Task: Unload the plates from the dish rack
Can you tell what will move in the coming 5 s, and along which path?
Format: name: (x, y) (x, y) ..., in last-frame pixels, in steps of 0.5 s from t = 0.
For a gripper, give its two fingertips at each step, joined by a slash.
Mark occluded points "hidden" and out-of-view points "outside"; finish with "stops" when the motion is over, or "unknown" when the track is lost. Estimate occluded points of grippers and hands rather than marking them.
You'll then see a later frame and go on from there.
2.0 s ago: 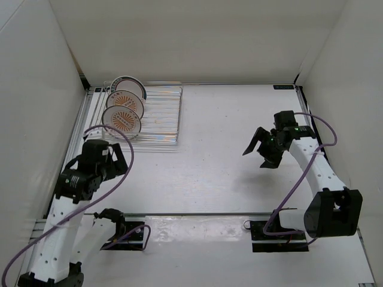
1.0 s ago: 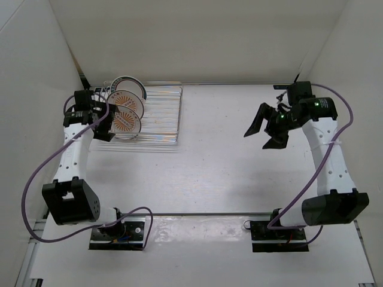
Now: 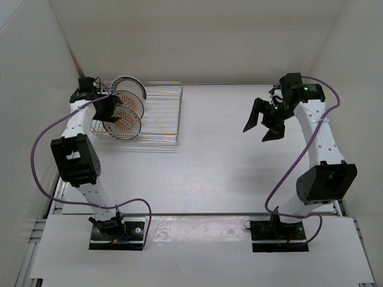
orange sunburst plate: (121, 122) (121, 122) (121, 121) (119, 109) (112, 106) (102, 168) (102, 182) (108, 179) stops
robot's left gripper: (120, 118)/(122, 105) (120, 111)/(121, 106) (120, 111)/(120, 108) (114, 102)/(114, 101) (108, 92)/(108, 91) (110, 161)/(110, 160) (114, 173)/(114, 173) (110, 163)/(122, 157) (114, 130)/(122, 116) (126, 91)/(128, 78) (126, 97)/(127, 87)
robot's right gripper: (244, 131)/(262, 140) (247, 134)/(265, 142) (249, 134)/(268, 142) (252, 135)/(271, 142) (252, 148)/(271, 156) (250, 145)/(269, 151) (249, 139)/(270, 145) (249, 137)/(269, 142) (251, 136)/(271, 142) (254, 135)/(274, 142) (257, 134)/(277, 142)

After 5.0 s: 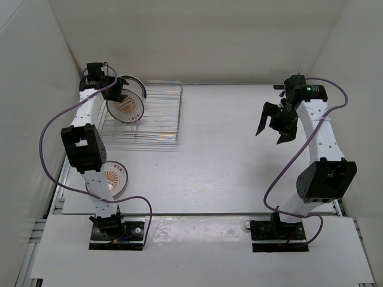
orange sunburst plate: (125, 106) (125, 106) (125, 107) (124, 108) (124, 108) (119, 91) (112, 80) (107, 127) (102, 177) (101, 182) (102, 179)
robot's left gripper: (126, 96)/(127, 85) (126, 97)/(126, 90) (124, 103)/(125, 89) (124, 94)/(124, 90) (120, 95)/(120, 94) (114, 80)/(114, 79) (108, 71)/(108, 71) (104, 114)/(104, 114) (106, 167)/(106, 167) (108, 168)/(108, 168) (109, 163)/(110, 162)
robot's right gripper: (257, 135)/(277, 142) (257, 134)/(276, 142) (256, 134)/(276, 142) (256, 134)/(275, 142) (255, 134)/(274, 143) (254, 137)/(272, 145) (252, 141)/(271, 150) (250, 153)/(269, 162) (246, 156)/(265, 163) (245, 153)/(265, 159) (248, 150)/(268, 155)

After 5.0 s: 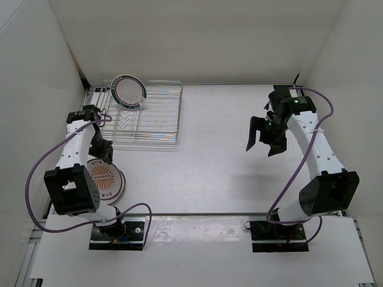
orange sunburst plate: (102, 179) (106, 186) stops
green-rimmed plate: (128, 92) (128, 92) (128, 92) (128, 92) (128, 92) (128, 92) (129, 91) (129, 91) (130, 88) (142, 76) (174, 107)
robot's left gripper: (109, 163)/(110, 162) (108, 168)/(115, 156) (109, 147)/(117, 134) (123, 89)/(126, 70) (125, 94)/(125, 76) (124, 85)/(122, 68) (126, 86)/(125, 75) (125, 82)/(125, 77) (126, 86)/(126, 85) (131, 68)/(131, 67) (178, 117)/(179, 118)
robot's right gripper: (248, 150)/(268, 155) (248, 149)/(268, 154) (247, 150)/(267, 155) (249, 144)/(269, 149) (252, 138)/(272, 143) (252, 137)/(273, 143) (253, 137)/(274, 143) (254, 137)/(274, 143) (253, 138)/(274, 144) (255, 137)/(275, 143) (252, 127)/(272, 134)

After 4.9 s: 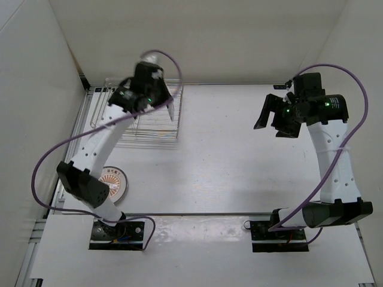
green-rimmed plate: (168, 105) (195, 115) (217, 127) (223, 135) (221, 149) (203, 161) (182, 169) stops
robot's left gripper: (170, 99)/(171, 99) (187, 142)/(187, 142) (213, 145)/(213, 145) (218, 150)/(218, 151) (195, 134)/(200, 147) (135, 103)/(157, 111) (133, 103)/(155, 111) (145, 93)/(169, 99) (197, 72)/(231, 95) (156, 122)/(178, 131) (98, 153)/(122, 150)
robot's right gripper: (255, 127)/(275, 134) (237, 140)/(252, 151) (234, 142)/(247, 154) (240, 145)/(240, 145) (235, 151)/(235, 151) (218, 173)/(218, 173) (195, 174)/(200, 175) (198, 161)/(216, 164) (223, 143)/(241, 148) (228, 141)/(247, 147) (239, 121)/(259, 126)

